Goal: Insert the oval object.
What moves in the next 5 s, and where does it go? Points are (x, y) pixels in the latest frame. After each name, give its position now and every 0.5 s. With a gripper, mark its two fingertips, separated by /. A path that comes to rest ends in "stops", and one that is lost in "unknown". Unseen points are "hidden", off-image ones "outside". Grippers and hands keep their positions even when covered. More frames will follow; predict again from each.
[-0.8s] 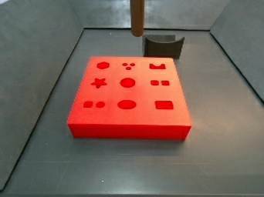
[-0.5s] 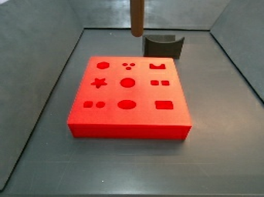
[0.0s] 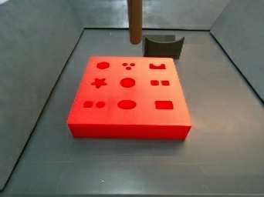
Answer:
brown oval peg: (135, 14) (134, 22) (133, 34) (130, 41) (128, 48) (126, 49) (125, 50) (127, 53) (129, 59) (129, 63) (130, 66)
gripper: outside outside (134, 14)/(120, 9) (128, 31)/(121, 23) (122, 34)/(120, 25) (112, 36)/(119, 27) (112, 41)/(119, 32) (119, 38)/(126, 29) (123, 46)/(129, 36) (118, 55)/(121, 44) (118, 58)/(119, 46)

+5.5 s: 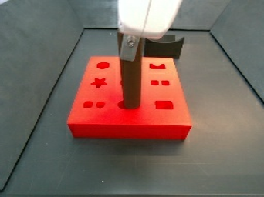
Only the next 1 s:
brown oval peg: (131, 69) (125, 70) (126, 72)
gripper: (126, 59)/(127, 47) (118, 60)/(119, 47) (121, 61)/(122, 49)

